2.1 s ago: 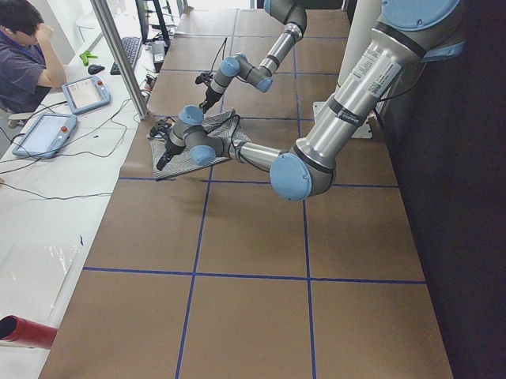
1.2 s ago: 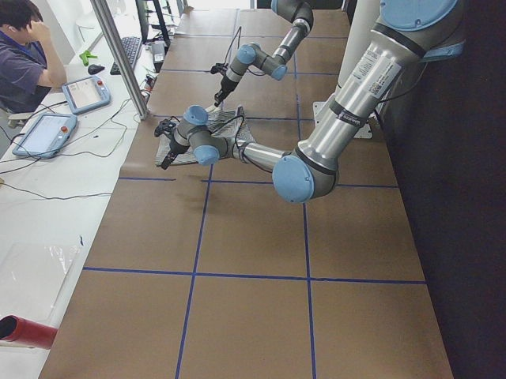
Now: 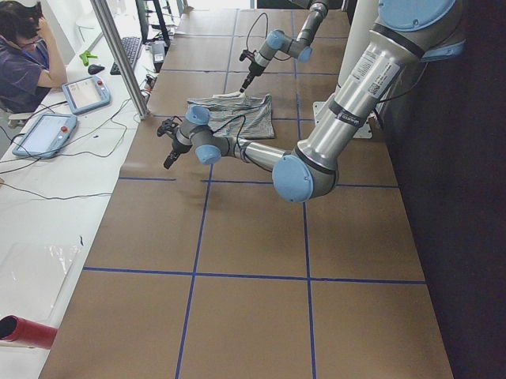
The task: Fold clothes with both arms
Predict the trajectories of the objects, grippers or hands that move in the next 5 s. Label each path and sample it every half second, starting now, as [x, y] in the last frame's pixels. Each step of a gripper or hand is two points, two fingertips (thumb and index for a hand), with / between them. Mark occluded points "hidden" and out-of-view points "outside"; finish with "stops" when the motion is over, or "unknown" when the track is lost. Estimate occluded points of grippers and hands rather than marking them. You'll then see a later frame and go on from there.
human hand on the right: [36, 27]/[36, 17] [44, 20]/[53, 14] [40, 24]/[48, 18] [34, 32]/[38, 26] [30, 37]/[32, 30] [30, 37]/[32, 30] [29, 36]/[32, 30] [26, 36]/[29, 29] [21, 36]/[23, 28] [37, 55]/[36, 54] [47, 68]/[44, 72]
robot's left gripper: [168, 168]/[178, 155] [170, 168]/[180, 155] [170, 167]/[180, 154] [172, 167]/[182, 154] [173, 167]/[183, 154] [175, 167]/[185, 154] stops
robot's right gripper: [242, 93]/[244, 90] [252, 96]/[251, 86] [267, 102]/[263, 92] [267, 101]/[264, 96] [265, 99]/[264, 98] [265, 91]/[265, 91] [268, 86]/[268, 86] [267, 88]/[266, 83] [261, 85]/[258, 77] [260, 89]/[257, 83] [262, 93]/[259, 88]

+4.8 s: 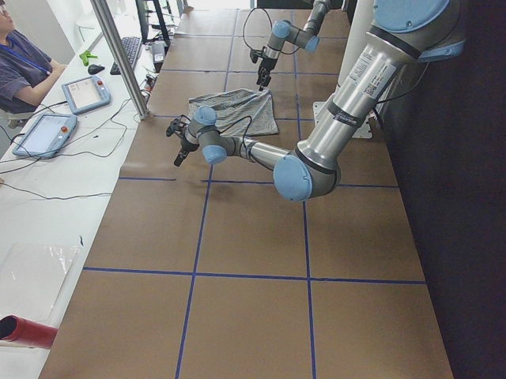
human hand on the left: outside [51, 57]/[54, 52] [48, 57]/[50, 53] [44, 58]/[45, 53] [44, 63]/[46, 59] [45, 68]/[49, 64] [47, 71]/[52, 69] [49, 74]/[55, 73] [46, 67]/[50, 63] [44, 62]/[46, 54] [44, 62]/[46, 54]
human hand on the right: [47, 68]/[44, 72] outside outside [14, 91]/[6, 95] [20, 95]/[13, 98] [23, 95]/[15, 98] [21, 91]/[12, 95] [19, 87]/[10, 92] [23, 89]/[14, 94] [27, 91]/[18, 96] [27, 92]/[19, 97]

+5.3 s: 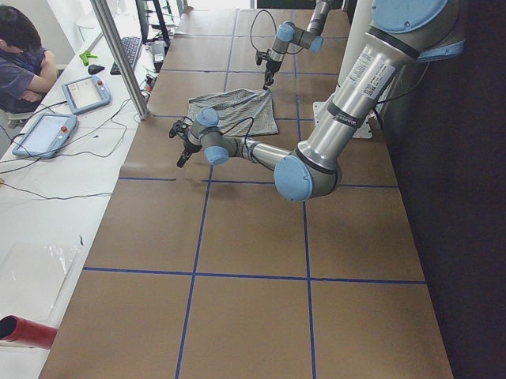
robot's right gripper: [265, 91]/[265, 91] [267, 87]/[267, 87] [277, 88]/[277, 88] [280, 89]/[280, 88] [272, 88]/[272, 82] [246, 87]/[247, 79] [224, 89]/[226, 80] [216, 91]/[218, 83] [215, 96]/[217, 89] [216, 100]/[217, 95] [216, 99]/[216, 99]

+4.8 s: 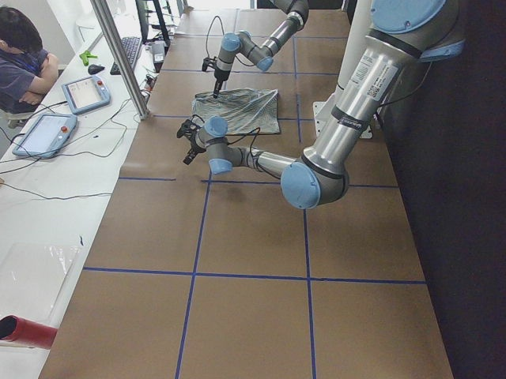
robot's left gripper: [187, 161]/[197, 147] [187, 161]/[197, 146] [187, 161]/[197, 147] [187, 161]/[197, 147] [188, 159]/[198, 145] [196, 151]/[204, 135] [233, 128]/[236, 110] [263, 123]/[260, 107] [272, 127]/[269, 118] [278, 132]/[275, 122] [279, 134]/[276, 125]
robot's right gripper: [216, 99]/[217, 98] [216, 99]/[216, 99] [217, 95]/[218, 95] [219, 91]/[219, 91] [215, 90]/[217, 84] [223, 77]/[225, 71] [238, 69]/[240, 65] stops

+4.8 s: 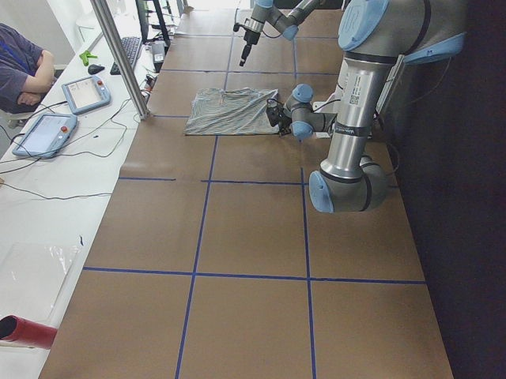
robot's right gripper: [241, 68]/[243, 65] [242, 67]/[244, 65] [242, 67]/[244, 64] [242, 67]/[244, 65] [241, 68]/[244, 65] [242, 68]/[244, 65] [241, 67]/[244, 65] [248, 72]/[254, 69] [264, 86]/[272, 83] [269, 95]/[277, 91] [270, 97]/[278, 93]

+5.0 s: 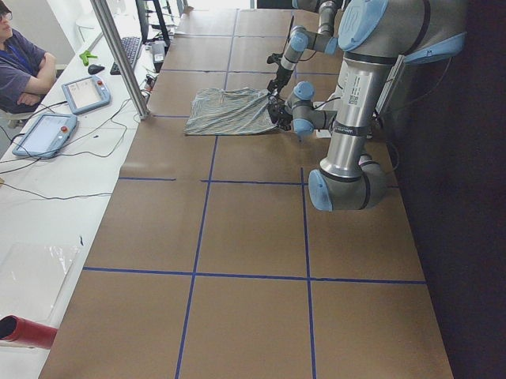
striped shirt: [234, 112] [234, 112] [234, 112] [234, 112] [234, 112] [234, 112] [233, 112] [234, 111] [245, 110] [252, 111] [253, 114]
robot's left gripper: [278, 126]/[278, 126] [278, 127]/[278, 127] [278, 128]/[278, 127] [278, 128]/[278, 127] [278, 128]/[278, 128] [278, 128]/[278, 128] [278, 128]/[278, 128] [279, 121]/[279, 121] [285, 101]/[285, 100] [293, 89]/[293, 89] [264, 94]/[264, 94]
robot's right gripper: [270, 97]/[278, 93] [270, 98]/[278, 94] [269, 99]/[278, 95] [270, 100]/[278, 96] [269, 101]/[277, 97] [271, 100]/[273, 100] [271, 100]/[271, 100] [269, 98]/[269, 98] [274, 80]/[275, 80] [285, 67]/[285, 67] [272, 72]/[272, 72]

